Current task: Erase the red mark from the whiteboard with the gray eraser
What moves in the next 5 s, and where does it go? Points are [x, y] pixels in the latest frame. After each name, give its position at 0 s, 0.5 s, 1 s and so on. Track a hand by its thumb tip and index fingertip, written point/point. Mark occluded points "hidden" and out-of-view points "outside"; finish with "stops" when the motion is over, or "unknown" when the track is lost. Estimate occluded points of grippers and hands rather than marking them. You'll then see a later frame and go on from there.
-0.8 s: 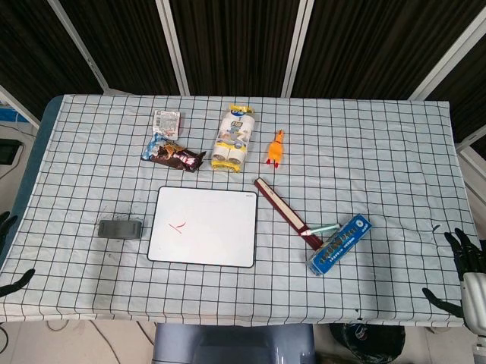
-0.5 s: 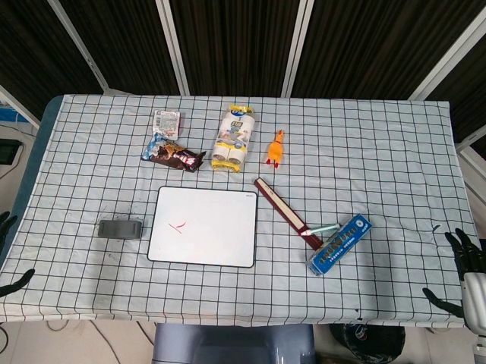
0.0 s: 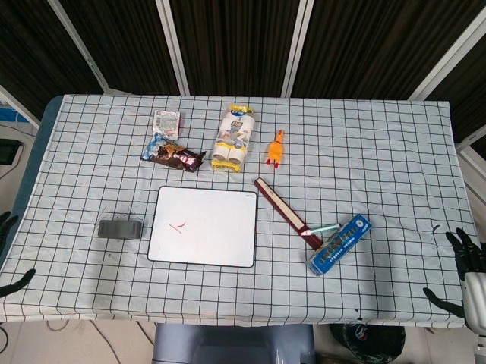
gray eraser: [120, 229] [120, 229] [120, 229] [120, 229] [120, 229] [120, 229] [119, 229] [118, 223] [147, 208] [167, 206] [174, 212]
left robot hand: [35, 270]/[17, 217] [57, 260]/[50, 207] [79, 249]/[82, 200] [98, 241]/[107, 202] [111, 241]/[121, 210] [115, 242]/[126, 215] [116, 240]/[125, 218] [115, 235]/[124, 212] [143, 220]/[154, 197] [163, 217]/[176, 194] [169, 223]/[184, 200]

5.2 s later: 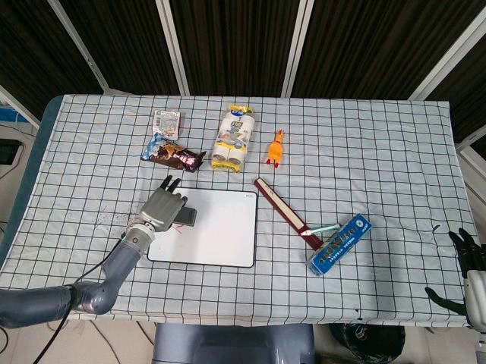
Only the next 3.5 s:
gray eraser: [175, 214] [174, 227] [172, 231] [175, 218] [159, 207] [113, 212] [109, 218] [108, 221]
left robot hand: [170, 225]/[185, 202] [167, 238]/[185, 214] [165, 242]/[184, 219] [169, 230]/[187, 206] [154, 218]/[168, 196] [110, 224]/[121, 200] [104, 231]/[120, 200] [93, 234]/[111, 192]

